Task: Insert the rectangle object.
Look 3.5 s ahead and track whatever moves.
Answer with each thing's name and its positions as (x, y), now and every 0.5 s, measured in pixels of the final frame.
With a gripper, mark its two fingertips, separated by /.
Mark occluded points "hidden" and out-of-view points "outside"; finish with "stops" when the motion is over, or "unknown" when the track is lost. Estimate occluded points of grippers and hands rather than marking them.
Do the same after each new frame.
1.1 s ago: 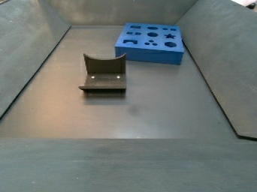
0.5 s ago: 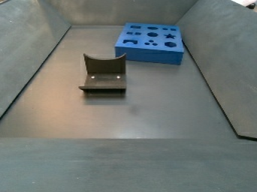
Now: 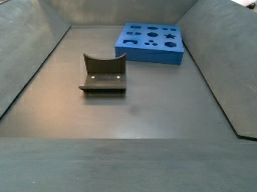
light blue rectangular block: hidden hidden (144, 1) (142, 6) (137, 10) (136, 14) (134, 14) (137, 15)
robot gripper: outside outside outside outside (139, 9)/(137, 7) (136, 13)/(137, 11) (133, 13)/(135, 11) (137, 16)/(138, 14)

